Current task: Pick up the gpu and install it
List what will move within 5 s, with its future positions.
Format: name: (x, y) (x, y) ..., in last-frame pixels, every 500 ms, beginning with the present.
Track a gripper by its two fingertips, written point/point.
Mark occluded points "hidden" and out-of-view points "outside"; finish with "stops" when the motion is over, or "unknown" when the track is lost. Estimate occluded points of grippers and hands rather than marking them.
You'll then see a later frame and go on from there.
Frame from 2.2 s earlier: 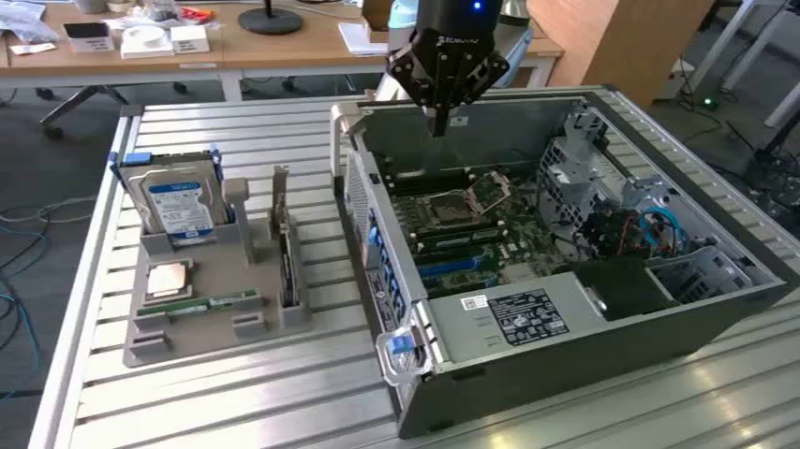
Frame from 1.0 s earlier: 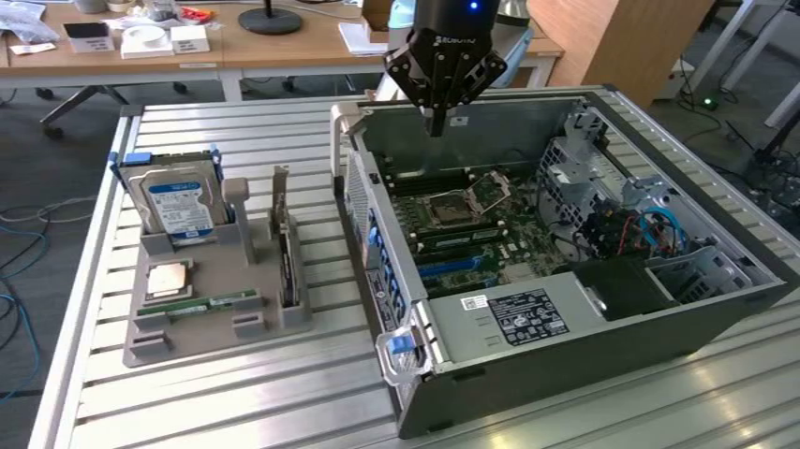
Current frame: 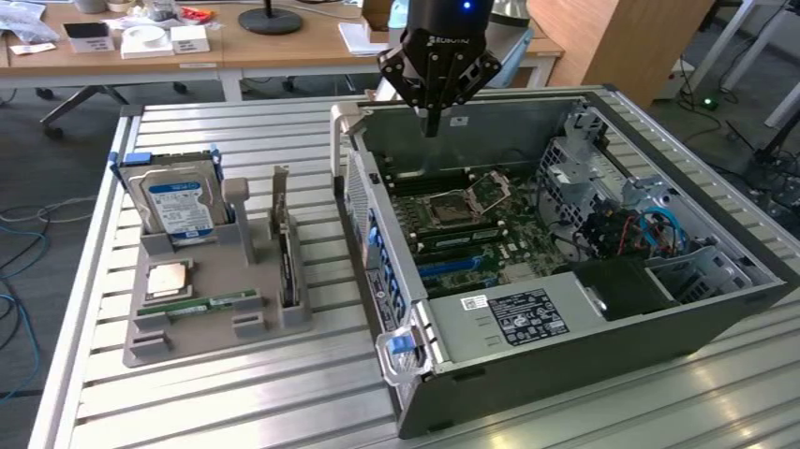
gripper: (428, 133)/(428, 133) (426, 133)/(425, 133) (422, 134)/(422, 134) (419, 134)/(419, 134) (416, 134)/(416, 134) (413, 135)/(412, 135) (409, 135)/(409, 135) (406, 135)/(406, 135) (403, 136)/(403, 136) (400, 136)/(399, 136) (396, 136)/(396, 136)

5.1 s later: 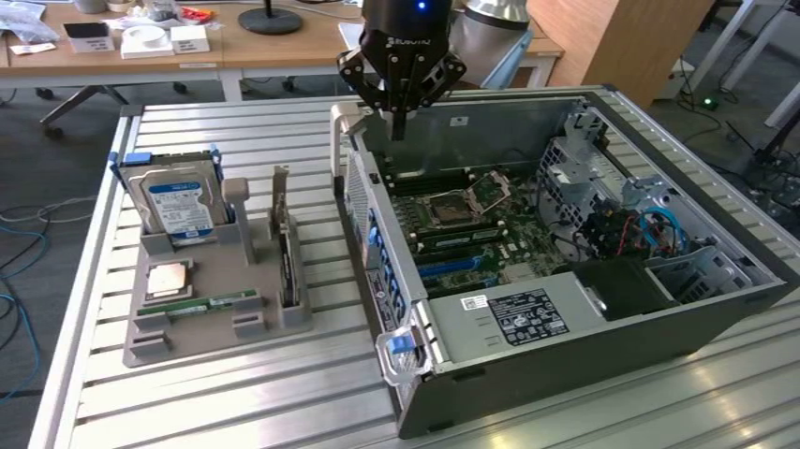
gripper: (395, 137)/(395, 137) (392, 137)/(391, 137) (388, 137)/(387, 137) (384, 138)/(384, 138) (380, 138)/(380, 138) (376, 139)/(376, 139) (372, 139)/(371, 139) (367, 139)/(367, 139) (363, 140)/(362, 140) (358, 140)/(358, 140) (354, 141)/(353, 141)

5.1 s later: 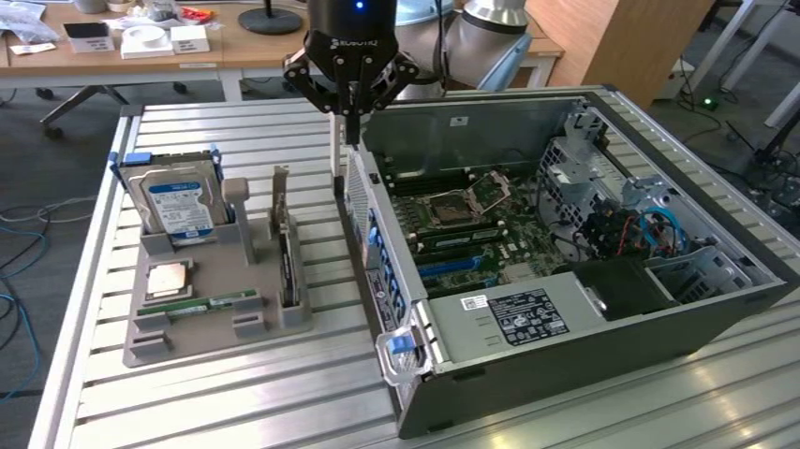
gripper: (353, 141)/(352, 141) (349, 141)/(348, 141) (345, 142)/(344, 142) (340, 142)/(340, 142) (334, 143)/(333, 143) (327, 143)/(326, 143) (320, 144)/(320, 144) (313, 145)/(313, 145) (305, 145)/(304, 146) (295, 147)/(294, 147) (285, 148)/(285, 148)

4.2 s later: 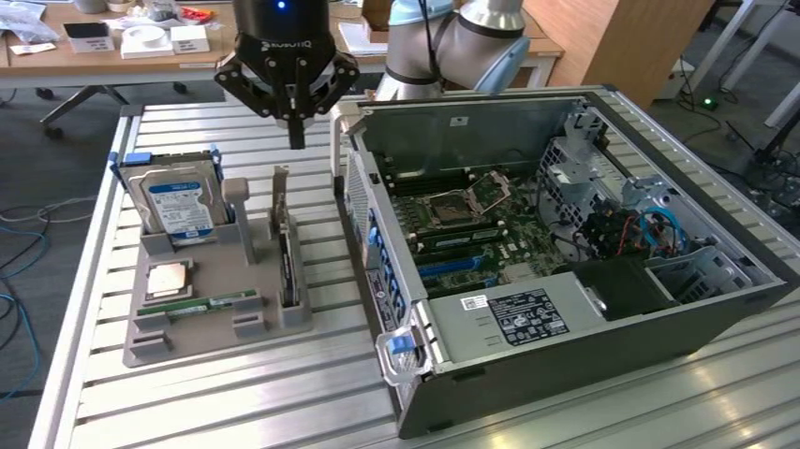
gripper: (301, 146)/(300, 146) (291, 147)/(290, 147) (282, 148)/(281, 148) (275, 149)/(275, 149) (270, 149)/(270, 149) (265, 150)/(265, 150) (265, 150)/(265, 150) (265, 150)/(264, 150) (264, 150)/(263, 150) (264, 153)/(264, 153) (265, 158)/(265, 158)

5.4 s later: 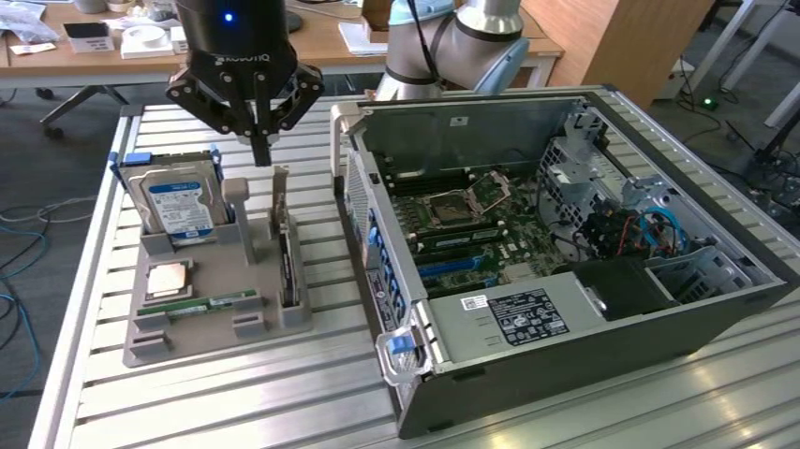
gripper: (266, 162)/(265, 162) (266, 166)/(265, 166) (266, 170)/(266, 170) (267, 172)/(266, 172) (266, 172)/(266, 172) (266, 172)/(265, 172) (266, 172)/(265, 172) (266, 172)/(265, 172) (278, 171)/(252, 173) (285, 170)/(245, 173) (285, 170)/(245, 173)

